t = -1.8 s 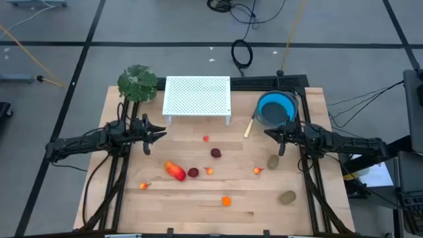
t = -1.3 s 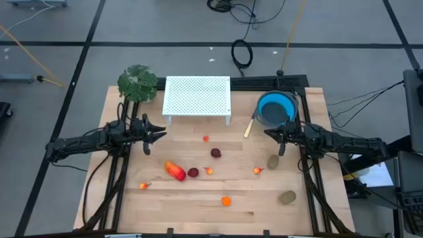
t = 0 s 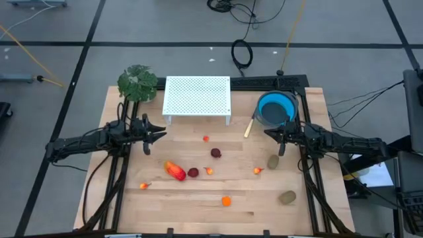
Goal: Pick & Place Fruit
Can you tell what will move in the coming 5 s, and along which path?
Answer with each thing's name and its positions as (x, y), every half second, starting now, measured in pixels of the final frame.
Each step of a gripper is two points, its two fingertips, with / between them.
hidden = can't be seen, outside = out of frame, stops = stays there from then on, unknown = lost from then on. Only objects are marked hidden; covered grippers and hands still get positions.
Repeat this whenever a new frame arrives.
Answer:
robot's left gripper: (166, 130)/(166, 133) (166, 130)/(166, 133) (166, 130)/(166, 133) (166, 130)/(166, 133) (166, 130)/(166, 133) (162, 123)/(162, 126) (161, 121)/(161, 125) (161, 121)/(161, 125) (161, 119)/(162, 123) stops
robot's right gripper: (264, 132)/(264, 132) (264, 132)/(264, 132) (264, 132)/(264, 132) (264, 132)/(264, 132) (264, 132)/(264, 132) (274, 117)/(274, 117) (275, 103)/(275, 103) (282, 109)/(282, 109) (294, 114)/(295, 114) (293, 111)/(304, 109) (292, 112)/(304, 111)

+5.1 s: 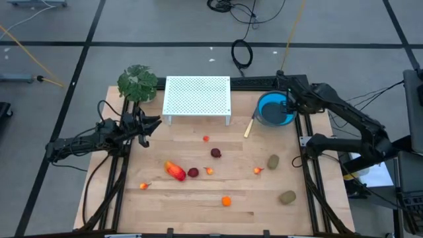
blue and gray colander: (276, 109) (275, 109) (275, 108) (273, 108) (272, 99) (268, 85) (256, 85) (243, 86) (232, 87) stops
robot's left gripper: (161, 118)/(161, 121) (161, 117)/(161, 120) (160, 116)/(161, 120) (160, 116)/(161, 120) (161, 118)/(161, 122) (159, 114)/(158, 116) (155, 106)/(156, 108) (174, 97)/(175, 100) (194, 93)/(196, 97) (203, 85)/(210, 95) (207, 78)/(217, 87)
robot's right gripper: (292, 112)/(304, 112) (289, 122)/(299, 124) (282, 120)/(290, 123) (282, 117)/(284, 118) (283, 108)/(283, 108) (275, 85)/(275, 85) (263, 85)/(263, 85) (252, 82)/(252, 82) (247, 80)/(247, 80) stops

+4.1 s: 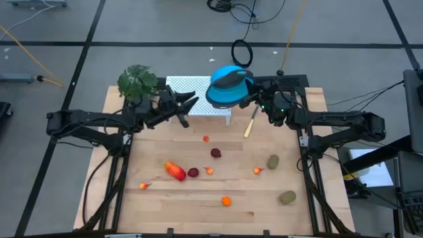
blue and gray colander: (230, 87) (231, 85) (231, 86) (228, 88) (223, 88) (211, 84) (199, 81) (191, 81) (187, 83) (185, 86) (184, 88)
robot's left gripper: (197, 92)/(199, 97) (203, 83)/(212, 93) (208, 77)/(217, 85) (212, 81)/(212, 82) (208, 80)/(208, 80) (192, 74)/(192, 74) (185, 77)/(185, 77) (175, 78)/(175, 78) (170, 81)/(170, 81) (170, 84)/(170, 84) (167, 86)/(167, 86)
robot's right gripper: (246, 80)/(246, 80) (249, 79)/(249, 79) (247, 80)/(247, 80) (242, 83)/(242, 83) (238, 86)/(245, 82) (245, 87)/(254, 81) (258, 88)/(261, 86) (257, 105)/(257, 105) (257, 121)/(257, 120) (261, 124)/(261, 124) (261, 121)/(261, 121)

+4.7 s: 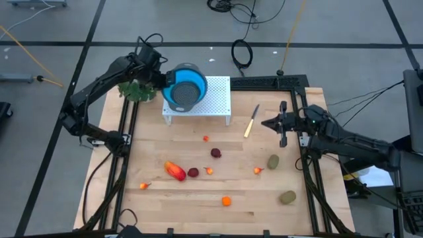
robot's left gripper: (169, 86)/(169, 86) (167, 85)/(167, 85) (171, 86)/(171, 86) (169, 87)/(169, 87) (169, 86)/(170, 86) (167, 87)/(171, 86) (165, 86)/(173, 86) (158, 81)/(166, 80) (165, 88)/(167, 89) (176, 101)/(176, 101) (186, 139)/(186, 140)

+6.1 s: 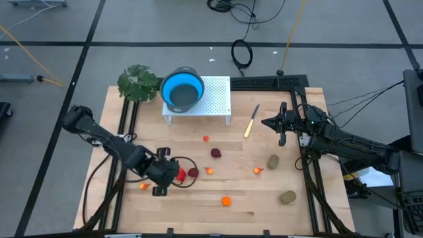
red-orange mango: (174, 171) (174, 171) (174, 171) (174, 171) (174, 171) (176, 171) (181, 164) (191, 150) (190, 152) (184, 156) (190, 124)
robot's left gripper: (173, 173)/(173, 176) (175, 167)/(175, 180) (173, 162)/(171, 178) (175, 163)/(172, 179) (176, 163)/(173, 178) (176, 165)/(174, 174) (176, 157)/(175, 168) (191, 142)/(192, 154) (197, 145)/(192, 160) (187, 147)/(179, 164) (193, 117)/(190, 122)

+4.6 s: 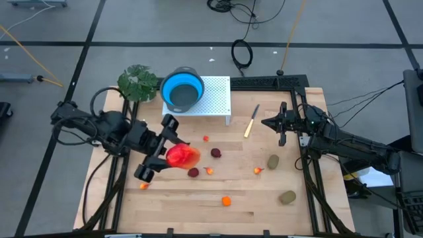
red-orange mango: (183, 157) (191, 119) (191, 115) (193, 121) (189, 101) (183, 83) (182, 84) (182, 87) (182, 90) stops
robot's left gripper: (189, 145)/(182, 162) (193, 114)/(190, 118) (193, 114)/(190, 113) (192, 120)/(196, 121) (184, 97)/(192, 101) (179, 79)/(188, 84) (176, 83)/(185, 86) (173, 85)/(182, 89) (175, 87)/(183, 92) (175, 87)/(183, 92) (175, 74)/(186, 81)

